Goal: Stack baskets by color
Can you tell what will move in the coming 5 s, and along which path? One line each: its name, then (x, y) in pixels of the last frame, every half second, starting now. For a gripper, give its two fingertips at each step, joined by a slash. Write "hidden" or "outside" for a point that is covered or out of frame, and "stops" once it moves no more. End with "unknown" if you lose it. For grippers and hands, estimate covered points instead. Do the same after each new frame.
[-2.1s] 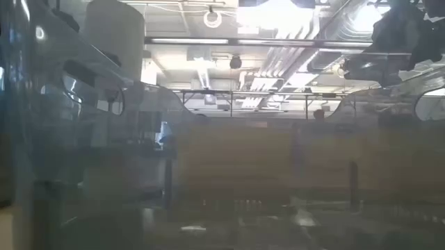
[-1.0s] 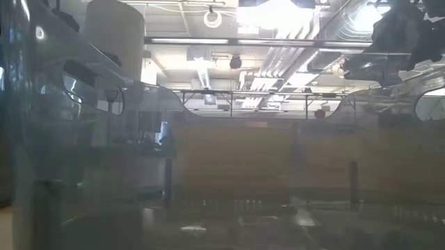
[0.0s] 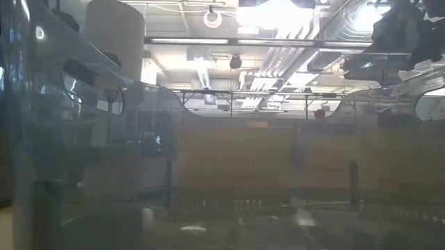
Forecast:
robot's right gripper: (344, 70)/(344, 77) (344, 70)/(343, 77) (344, 71)/(343, 76) (344, 70)/(344, 77) (339, 57)/(338, 64) (336, 32)/(336, 42) (334, 61)/(335, 68) (341, 106)/(340, 109) (353, 135)/(352, 134) stops

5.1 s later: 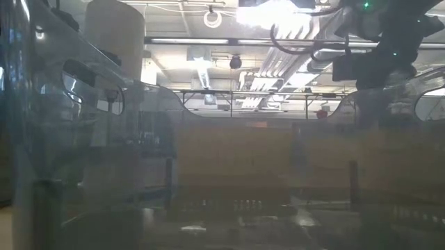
small yellow slotted basket: (339, 160) (339, 160) (340, 159) (341, 135) (346, 92) (370, 72) (403, 64) (414, 79) (413, 87) (409, 93) (407, 104)
robot's left gripper: (122, 49)/(119, 44) (122, 49)/(119, 44) (122, 49)/(119, 44) (122, 49)/(119, 44) (122, 49)/(119, 44) (121, 50)/(119, 43) (122, 44)/(119, 36) stops
robot's right gripper: (357, 135)/(355, 137) (367, 153)/(365, 152) (361, 153)/(361, 153) (350, 126)/(350, 126) (356, 83)/(356, 83) (420, 68)/(420, 68) outside outside outside outside outside

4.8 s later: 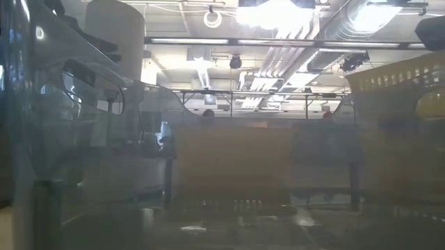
small yellow slotted basket: (407, 96) (407, 116) (406, 132) (405, 142) (403, 153) stops
robot's left gripper: (122, 43)/(120, 34) (122, 43)/(120, 34) (122, 43)/(120, 34) (122, 43)/(120, 34) (122, 42)/(119, 35) (120, 30)/(117, 24) (121, 16)/(117, 8) outside outside outside (26, 36)/(5, 22)
robot's right gripper: outside outside outside outside (429, 59)/(412, 61) (357, 52)/(357, 55) (339, 57)/(341, 60) (335, 57)/(338, 59) (340, 60)/(341, 63) (343, 62)/(344, 65) (343, 62)/(344, 65)

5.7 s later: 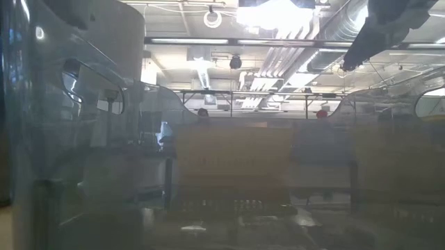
translucent gray bin: (45, 142) (45, 139) (49, 76) (66, 17) (87, 3) (115, 0) (172, 1) (220, 10) (225, 25) (231, 39) (222, 57)
robot's left gripper: (20, 91)/(2, 87) (16, 93)/(15, 93) (25, 44)/(25, 44) outside outside outside outside outside outside (255, 17)/(255, 17) (247, 37)/(247, 37)
robot's right gripper: (344, 62)/(345, 65) (343, 61)/(344, 65) (342, 59)/(343, 63) (341, 58)/(342, 63) (329, 55)/(332, 58) (317, 65)/(322, 68) (316, 67)/(321, 70) (316, 67)/(322, 70) (317, 68)/(322, 70) stops

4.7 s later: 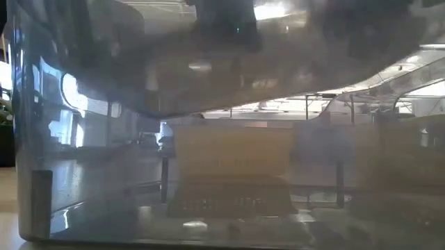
translucent gray bin: (233, 45) (219, 62) (222, 94) stops
robot's left gripper: (255, 25)/(255, 25) (249, 41)/(249, 38) (251, 22)/(250, 3) outside (192, 22)/(189, 14) (173, 57)/(171, 50) (169, 69)/(168, 63) (178, 70)/(177, 64) stops
robot's right gripper: (319, 69)/(324, 71) (321, 71)/(326, 73) (321, 71)/(326, 73) (312, 68)/(317, 71) (286, 67)/(288, 69) (262, 73)/(260, 74) (249, 106)/(247, 105) (250, 135)/(248, 132) (252, 145)/(251, 144) (257, 133)/(256, 133) (281, 80)/(281, 80)

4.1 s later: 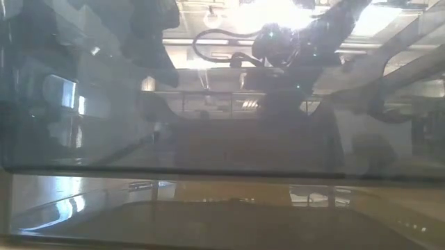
red slotted basket: hidden hidden (266, 75) (324, 41) (391, 19) (433, 20) (440, 35) hidden hidden hidden hidden
robot's left gripper: (178, 69)/(178, 63) (178, 69)/(177, 63) (177, 70)/(176, 64) (175, 68)/(174, 60) (171, 62)/(170, 51) (177, 48)/(177, 33) (187, 39)/(188, 24) (191, 38)/(192, 24) (193, 37)/(194, 22) (193, 35)/(195, 21) (198, 45)/(201, 35)
robot's right gripper: (252, 145)/(252, 145) (258, 123)/(258, 123) (291, 68)/(291, 68) (367, 15)/(367, 15) outside outside outside outside outside outside outside

